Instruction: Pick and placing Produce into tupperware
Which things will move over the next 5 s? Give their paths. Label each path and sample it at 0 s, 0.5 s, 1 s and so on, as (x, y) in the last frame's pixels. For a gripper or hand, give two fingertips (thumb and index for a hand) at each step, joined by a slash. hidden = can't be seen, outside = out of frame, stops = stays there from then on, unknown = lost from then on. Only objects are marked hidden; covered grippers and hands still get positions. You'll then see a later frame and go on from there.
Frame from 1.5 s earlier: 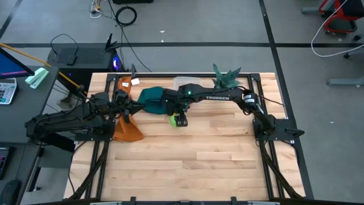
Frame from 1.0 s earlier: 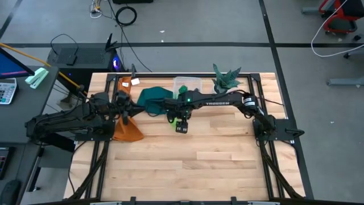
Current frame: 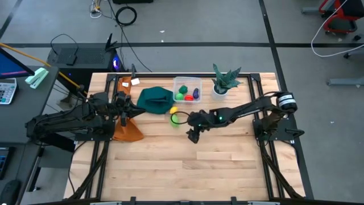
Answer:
light green toy pear: (175, 120) (175, 120) (175, 120) (175, 120) (172, 121) (167, 123) (166, 123) (165, 116) hidden hidden hidden
robot's right gripper: (187, 132)/(190, 125) (181, 127)/(187, 119) (177, 125)/(184, 118) (176, 123)/(182, 116) (170, 125)/(176, 119) (165, 128)/(171, 122) (167, 127)/(170, 123) (165, 123)/(168, 119) (171, 99)/(174, 94) (187, 90)/(191, 86) (191, 90)/(195, 87)

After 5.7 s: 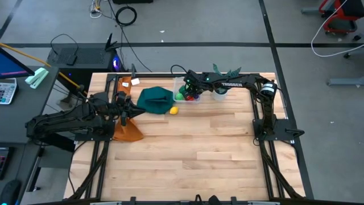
robot's right gripper: (189, 92)/(195, 89) (188, 91)/(194, 87) (173, 93)/(176, 87) (174, 113)/(172, 106) (174, 119)/(172, 110) (176, 119)/(172, 109) (176, 117)/(173, 107) (176, 119)/(173, 110) (177, 118)/(174, 112) (176, 117)/(175, 112) (169, 105)/(168, 100)

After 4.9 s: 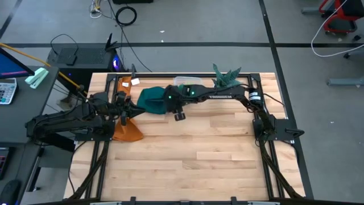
robot's right gripper: (170, 109)/(169, 104) (174, 90)/(175, 85) (185, 84)/(188, 80) (190, 87)/(193, 83) (190, 88)/(192, 84) (189, 89)/(192, 84) (189, 90)/(192, 85) (188, 90)/(192, 84) (185, 88)/(186, 85) (189, 91)/(189, 91) (207, 99)/(207, 99)

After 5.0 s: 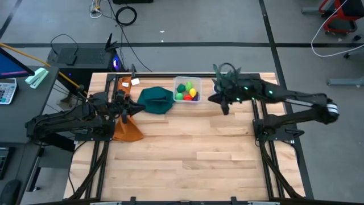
robot's right gripper: (207, 99)/(207, 99) (225, 101)/(225, 101) (245, 90)/(245, 90) (245, 91)/(245, 91) (240, 93)/(240, 93) (234, 94)/(234, 94) (231, 98)/(231, 98) (231, 103)/(231, 103) (226, 113)/(226, 113) (226, 120)/(226, 120) (226, 120)/(226, 120)

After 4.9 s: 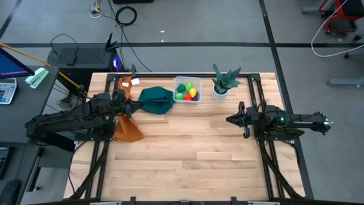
robot's left gripper: (144, 103)/(145, 104) (145, 104)/(145, 104) (144, 99)/(144, 99) (141, 101)/(141, 101) (131, 99)/(131, 99) (132, 104)/(132, 104) (136, 111)/(136, 111) (142, 118)/(142, 118) (143, 120)/(142, 120) stops

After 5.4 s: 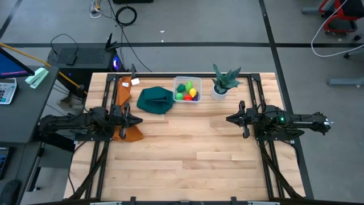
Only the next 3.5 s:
human hand: outside outside outside outside (0, 176)/(7, 176) (2, 179)/(13, 176) (2, 185)/(13, 182) (3, 182)/(15, 182)

